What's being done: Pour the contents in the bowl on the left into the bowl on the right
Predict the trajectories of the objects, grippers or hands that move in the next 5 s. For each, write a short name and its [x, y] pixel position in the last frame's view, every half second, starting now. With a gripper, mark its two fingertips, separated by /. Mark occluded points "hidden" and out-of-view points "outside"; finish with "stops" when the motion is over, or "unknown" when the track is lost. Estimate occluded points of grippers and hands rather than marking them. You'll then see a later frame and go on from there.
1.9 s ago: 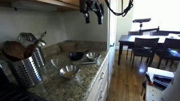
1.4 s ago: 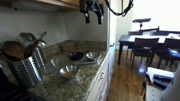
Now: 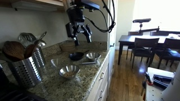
steel bowl: [69, 72] [69, 72] [69, 72] [69, 72] [69, 72] [69, 72] [69, 72] [69, 71] [67, 70] [66, 68] [67, 67]
tan cereal pieces: [69, 74] [69, 74] [69, 74] [69, 74] [69, 74] [69, 74] [69, 74] [69, 73] [67, 72] [66, 70] [67, 69]
black two-finger gripper: [78, 45]/[89, 42] [74, 53]/[87, 49] [74, 60]/[85, 56] [73, 63]/[85, 58] [73, 65]/[85, 61] [72, 68]/[84, 63] [70, 70]/[82, 65] [70, 70]/[79, 66] [72, 68]/[77, 66] [73, 66]/[75, 65] [74, 64]/[76, 63]

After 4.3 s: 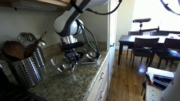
steel bowl: [66, 69] [66, 68] [69, 67] [71, 65] [74, 61] [81, 53] [86, 51] [91, 50] [94, 49] [97, 48] [99, 47]
tan cereal pieces: [66, 70] [67, 69] [69, 68] [72, 66] [74, 63] [80, 56] [85, 53] [90, 52] [93, 52] [95, 51] [98, 50]
black two-finger gripper: [73, 66]/[75, 65] [74, 65]/[75, 64] [76, 63]/[77, 62] [78, 60]/[79, 59] [80, 57]/[82, 56] [86, 49]/[88, 48] [91, 46]/[92, 45] [96, 45]/[97, 44] [99, 44]/[100, 44] [101, 44]/[102, 43] [103, 43]/[105, 42]

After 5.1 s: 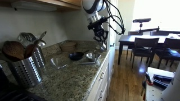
black two-finger gripper: [103, 43]/[105, 42] [105, 42]/[106, 41] [103, 41]/[104, 40] [102, 43]/[104, 42] [103, 41]/[104, 40] [103, 41]/[104, 40] [102, 41]/[104, 40] [102, 41]/[103, 40] [101, 40]/[103, 39] stops

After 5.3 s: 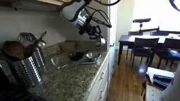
steel bowl: [100, 44] [100, 43] [99, 42] [98, 42] [97, 41] [96, 42] [96, 42] [95, 43] [93, 44] [91, 46] [89, 52]
tan cereal pieces: [96, 54] [95, 56] [94, 57] stops
black two-finger gripper: [102, 38]/[103, 38] [102, 37]/[103, 37] [101, 37]/[102, 36] [99, 36]/[100, 35] [97, 36]/[99, 35] [97, 36]/[98, 35] [96, 36]/[97, 36] [95, 37]/[96, 36] [94, 38]/[95, 38] [92, 40]/[94, 39] [91, 45]/[93, 44]

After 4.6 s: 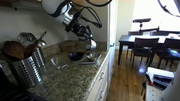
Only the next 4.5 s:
steel bowl: [91, 47] [88, 53] [85, 58] [82, 63] [80, 68] [79, 69] [81, 69] [83, 69] stops
black two-finger gripper: [92, 41]/[93, 40] [91, 46]/[93, 45] [88, 52]/[90, 51] [86, 57]/[87, 56] [85, 62]/[86, 61] [85, 64]/[86, 63] [86, 66]/[89, 64] [85, 70]/[94, 66] [83, 70]/[95, 63] [81, 66]/[94, 59]

